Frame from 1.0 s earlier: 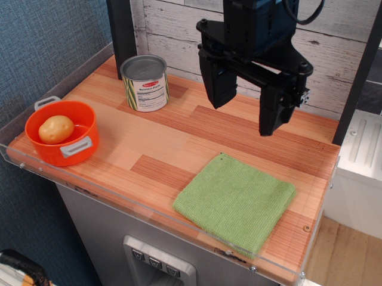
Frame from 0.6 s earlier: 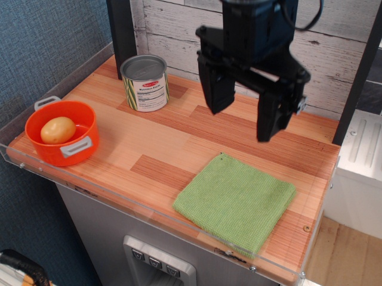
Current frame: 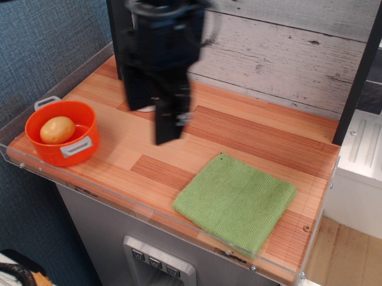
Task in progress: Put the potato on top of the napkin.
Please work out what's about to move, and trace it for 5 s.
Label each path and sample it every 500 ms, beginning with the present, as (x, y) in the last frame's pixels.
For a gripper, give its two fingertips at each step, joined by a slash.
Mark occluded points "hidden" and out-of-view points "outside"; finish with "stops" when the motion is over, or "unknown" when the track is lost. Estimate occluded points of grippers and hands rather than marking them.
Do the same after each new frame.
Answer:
black robot gripper: (140, 107)/(165, 141) (77, 104)/(91, 131) (39, 102)/(51, 125) (40, 104)/(51, 127) (43, 104)/(55, 127) (49, 110)/(62, 132) (55, 114)/(68, 136) (56, 119)/(69, 141) (57, 123)/(70, 145) (61, 130)/(70, 147) (56, 122)/(66, 138)

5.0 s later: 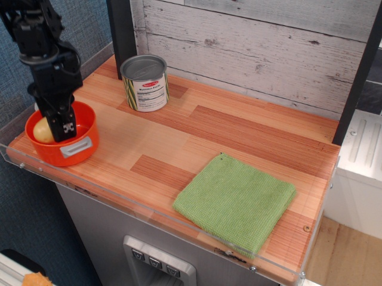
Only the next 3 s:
yellow toy potato: (51, 128) (56, 99) (112, 86) (181, 127) (215, 170) (221, 193) (219, 196)
black robot gripper: (56, 122)/(66, 138) (64, 94)/(73, 109) (122, 82)/(130, 98) (191, 123)/(197, 142) (224, 169)/(229, 188) (229, 187)/(234, 211) (224, 179)/(233, 216)

